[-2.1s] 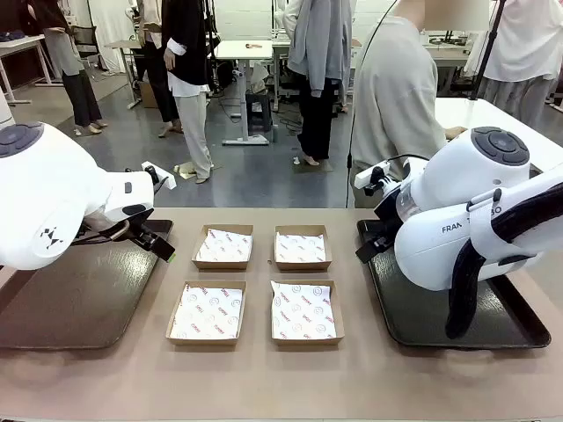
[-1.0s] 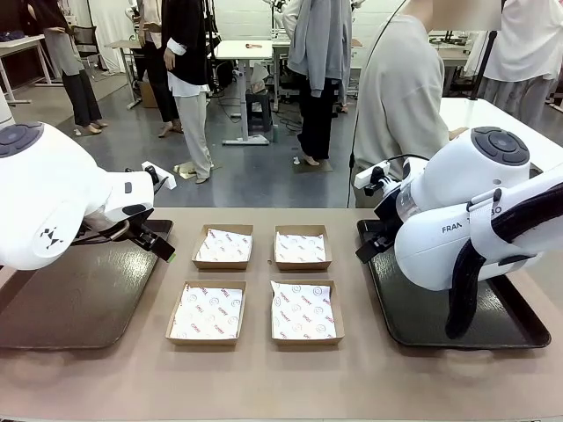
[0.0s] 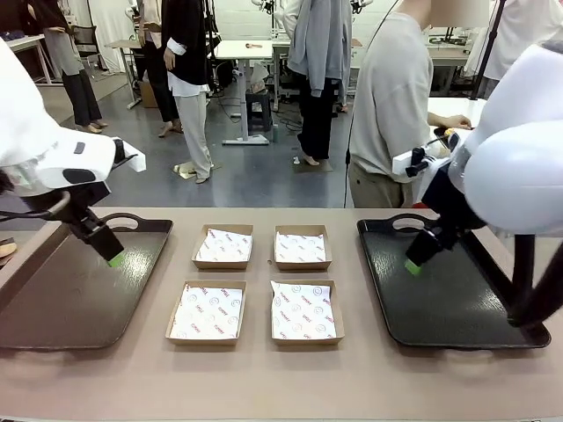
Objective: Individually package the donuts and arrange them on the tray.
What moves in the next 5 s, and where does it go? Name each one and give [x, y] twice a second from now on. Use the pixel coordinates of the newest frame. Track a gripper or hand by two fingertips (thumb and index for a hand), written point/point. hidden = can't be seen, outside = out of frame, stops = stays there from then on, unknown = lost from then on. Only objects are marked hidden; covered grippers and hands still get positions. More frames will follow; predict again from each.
small black serving tray: [454, 145] [450, 145] [439, 151] [391, 154] [318, 150] [274, 160] [254, 168] [249, 175] [246, 181] [246, 183] [253, 178]
dark donut with multicolored sprinkles: hidden hidden [416, 142] [359, 144] [297, 137] [267, 142] [249, 147] [237, 155] [227, 162] [225, 165] [234, 160]
yellow frosted donut: [454, 134] [447, 133] [435, 136] [391, 142] [333, 139] [302, 148] [288, 155] [280, 160] [274, 164] [273, 166] [280, 161]
chocolate donut with golden crumbs: hidden hidden [449, 154] [380, 156] [301, 149] [253, 155] [232, 164] [226, 175] [224, 184] [223, 186] [230, 179]
red frosted donut: hidden hidden [466, 145] [413, 151] [338, 150] [288, 162] [270, 171] [271, 178] [273, 184] [273, 187] [279, 181]
hand on the left: outside [461, 149]/[457, 159] [426, 154]/[428, 164] [345, 150]/[346, 160] [272, 138]/[267, 148] [232, 144]/[224, 149] [206, 153]/[197, 156] [193, 166]/[184, 171] [183, 178]/[176, 183] [182, 181]/[174, 186] [191, 174]/[183, 179]
hand on the right: [461, 126]/[471, 127] [462, 126]/[473, 127] [463, 132]/[473, 132] [425, 143]/[434, 145] [364, 148]/[374, 150] [324, 163]/[328, 169] [313, 172]/[315, 180] [312, 175]/[317, 182] [312, 178]/[320, 182] [312, 180]/[319, 184] [318, 175]/[325, 180]
robot's left gripper: [118, 262]/[88, 235] [110, 265]/[80, 237] [122, 226]/[95, 233] [62, 170]/[56, 218] [3, 195]/[4, 247] outside stops
robot's right gripper: [444, 246]/[412, 268] [454, 253]/[422, 275] [458, 251]/[436, 241] [516, 225]/[532, 181] [553, 268]/outside outside stops

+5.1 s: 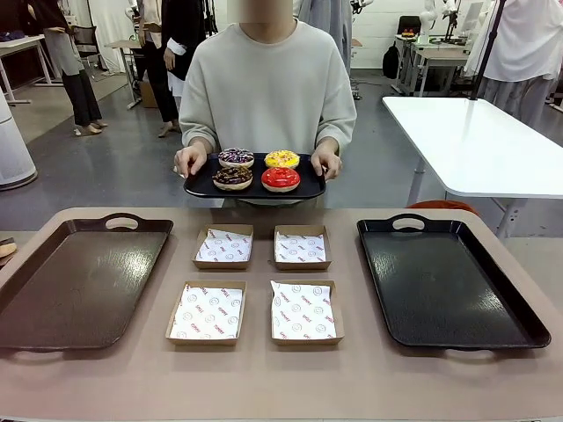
small black serving tray: [255, 177] [262, 169] [265, 167] [266, 166] [267, 165] stops
dark donut with multicolored sprinkles: [236, 158] [244, 152] [246, 150] [247, 149] stops
yellow frosted donut: [282, 160] [288, 154] [290, 152] [290, 151] stops
chocolate donut with golden crumbs: [232, 178] [241, 170] [244, 168] [245, 167] stops
red frosted donut: [281, 179] [287, 172] [289, 169] [290, 168] stops
hand on the left: [194, 172]/[186, 178] [203, 164]/[195, 170] [206, 162]/[198, 167] [208, 161]/[200, 166] [209, 160]/[202, 165] [214, 157]/[204, 163] stops
hand on the right: [319, 173]/[326, 178] [324, 167]/[331, 173] [325, 165]/[333, 171] stops
robot's left gripper: outside outside [28, 196]/[18, 243] [144, 164]/[112, 193] [203, 211]/[165, 219] [214, 234]/[177, 235] [218, 231]/[182, 231] [218, 232]/[182, 232] [217, 233]/[182, 233] [217, 241]/[182, 240] [215, 240]/[189, 239]

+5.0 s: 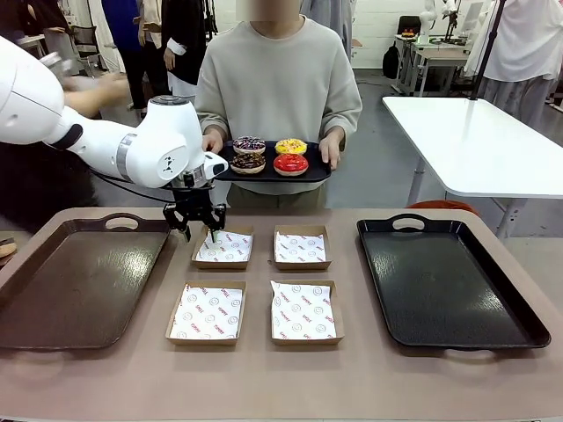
dark donut with multicolored sprinkles: [249, 145] [249, 145] [249, 144] [250, 143] [251, 144] [252, 149] [237, 167] [222, 184] [213, 192] stops
paper-lined cardboard box: [223, 246] [223, 246] [222, 238] [219, 223] [209, 190] [210, 193] stops
hand on the left: [213, 154]/[204, 159] [213, 154]/[204, 159] [214, 154]/[205, 159] [221, 150]/[213, 156] [252, 127]/[242, 138] [266, 142]/[259, 147] [256, 160]/[248, 166] [246, 179]/[237, 186] [242, 179]/[229, 184] [212, 161]/[205, 168] [207, 161]/[200, 166]
robot's left gripper: [215, 240]/[189, 239] [205, 244]/[197, 244] [202, 241]/[202, 241] [193, 211]/[193, 211] [184, 182]/[183, 182] stops

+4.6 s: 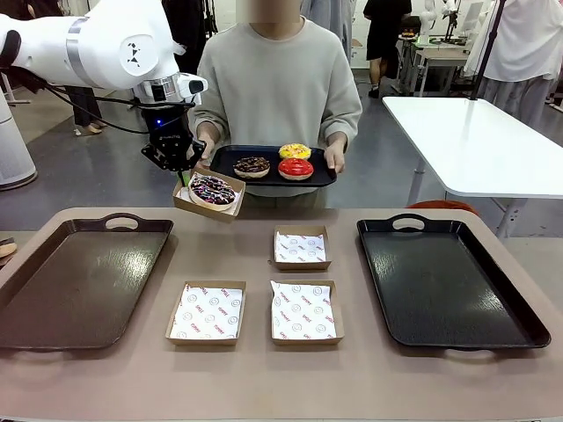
dark donut with multicolored sprinkles: [212, 193] [212, 193] [198, 186] [150, 186] [117, 200] [110, 215] [113, 224] [113, 222] [113, 229] [106, 250] [111, 249]
chocolate donut with golden crumbs: [252, 167] [247, 169] [246, 167] [254, 162] [257, 159] [257, 158] [256, 156] [256, 156] [255, 157] [257, 161] [255, 162]
red frosted donut: [296, 169] [292, 170] [291, 167] [298, 162] [301, 160] [300, 159] [299, 158] [299, 156] [299, 159] stops
paper-lined cardboard box: [209, 195] [209, 195] [192, 187] [143, 184] [109, 197] [101, 214] [104, 224] [104, 223] [104, 229] [97, 250] [103, 250]
hand on the left: [205, 157]/[199, 164] [207, 162]/[200, 167] [209, 161]/[202, 165] [216, 157]/[209, 161] [220, 154]/[214, 158] [221, 152]/[214, 157] [220, 151]/[214, 156] [219, 149]/[213, 156] [219, 151]/[213, 156] [220, 155]/[213, 159] [218, 156]/[212, 160]
hand on the right: [331, 167]/[338, 172] [327, 168]/[335, 173] [327, 164]/[334, 170] [333, 160]/[340, 166] [336, 159]/[343, 164] [335, 158]/[342, 163] [334, 156]/[340, 162] [334, 154]/[340, 161] [336, 156]/[341, 163] [336, 158]/[342, 164] outside
robot's left gripper: [185, 184]/[184, 184] [185, 184]/[184, 184] [177, 178]/[177, 178] [111, 166]/[111, 166] [83, 189]/[82, 189] [78, 212]/[78, 212] [81, 216]/[80, 216] [81, 216]/[80, 216] [81, 223]/[80, 223] [75, 242]/[74, 242] [80, 245]/[79, 245]
robot's right gripper: outside outside [556, 273]/outside [459, 191]/[440, 156] [402, 181]/[369, 164] [383, 195]/[348, 188] [380, 203]/[345, 195] [379, 202]/[344, 195] [375, 212]/[339, 205] [346, 228]/[310, 227] [343, 243]/[308, 243]

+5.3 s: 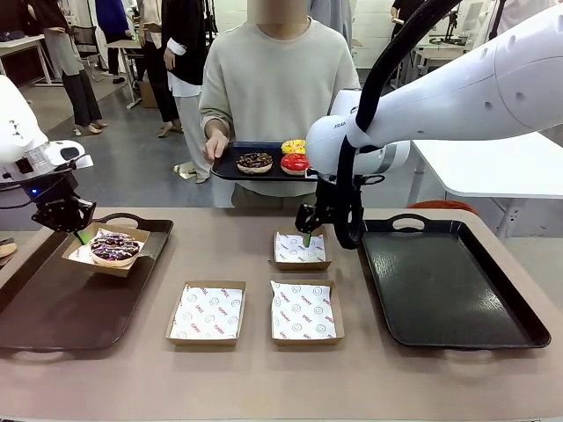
dark donut with multicolored sprinkles: [114, 249] [120, 244] [123, 244] [123, 244] [123, 244] [124, 244] [127, 243] stops
paper-lined cardboard box: [107, 250] [112, 244] [115, 244] [115, 244] [115, 244] [116, 244] [120, 243] stops
paper-lined cardboard box: [302, 247] [302, 247] [302, 247] [302, 247] [302, 247] [302, 247] [302, 247] [302, 247] [302, 248] [303, 249] [308, 227]
robot's left gripper: [84, 243]/[84, 243] [89, 239]/[88, 239] [91, 238]/[90, 238] [90, 239]/[90, 239] [88, 239]/[88, 239] [91, 237]/[90, 237] [95, 235]/[94, 235] [114, 230]/[84, 232] [116, 229]/[80, 231] [116, 228]/[79, 230] [118, 215]/[81, 225]
robot's right gripper: [341, 245]/[307, 245] [346, 245]/[312, 248] [347, 243]/[313, 244] [347, 242]/[313, 243] [347, 243]/[313, 244] [345, 244]/[311, 244] [346, 244]/[311, 244] [330, 249]/[323, 249] [326, 249]/[325, 249] [326, 249]/[326, 249] [327, 231]/[326, 231]

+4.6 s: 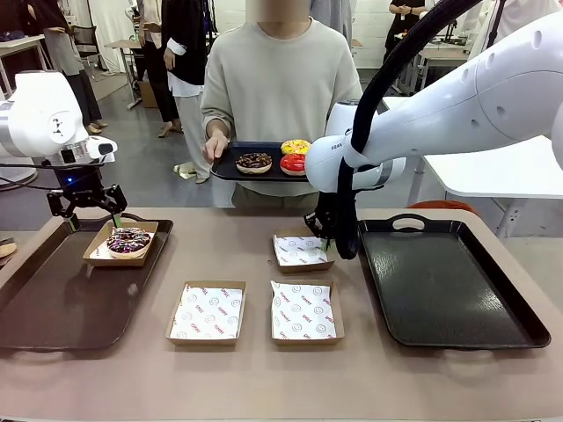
small black serving tray: [274, 162] [274, 161] [274, 161] [271, 161] [268, 162] [267, 163] [269, 164] [269, 164] [268, 165] [265, 166] [260, 167]
yellow frosted donut: [296, 149] [296, 148] [296, 147] [294, 147] [292, 147] [290, 141] [287, 141] [291, 157] [300, 179] [305, 189] [305, 190]
chocolate donut with golden crumbs: [253, 164] [253, 163] [253, 162] [250, 162] [247, 163] [246, 164] [248, 165] [248, 166] [247, 167] [245, 168] [239, 169]
red frosted donut: [296, 164] [296, 164] [296, 163] [293, 163] [290, 164] [289, 165] [291, 166] [291, 166] [290, 167] [288, 167] [284, 169]
paper-lined cardboard box: [303, 250] [310, 222] [315, 198] [312, 193] [307, 192] stops
hand on the left: [217, 156]/[210, 162] [218, 155]/[211, 161] [218, 151]/[210, 160] [248, 142]/[236, 152] [306, 140]/[301, 147] [307, 138]/[302, 146] [304, 136]/[298, 145] [310, 150]/[304, 158] [322, 169]/[316, 178] [265, 169]/[259, 180] [201, 163]/[194, 172]
hand on the right: outside outside [331, 159]/[337, 167] [329, 159]/[335, 166] [326, 159]/[332, 166] [325, 160]/[331, 167] [325, 160]/[331, 167] [325, 160]/[332, 167] [325, 161]/[332, 168] [324, 161]/[330, 168] [319, 163]/[325, 170]
robot's left gripper: [116, 227]/[78, 229] [115, 211]/[80, 224] [48, 201]/[33, 233] outside outside stops
robot's right gripper: [326, 249]/[325, 249] [330, 222]/[329, 222] [345, 194]/[344, 194] [337, 189]/[337, 189] stops

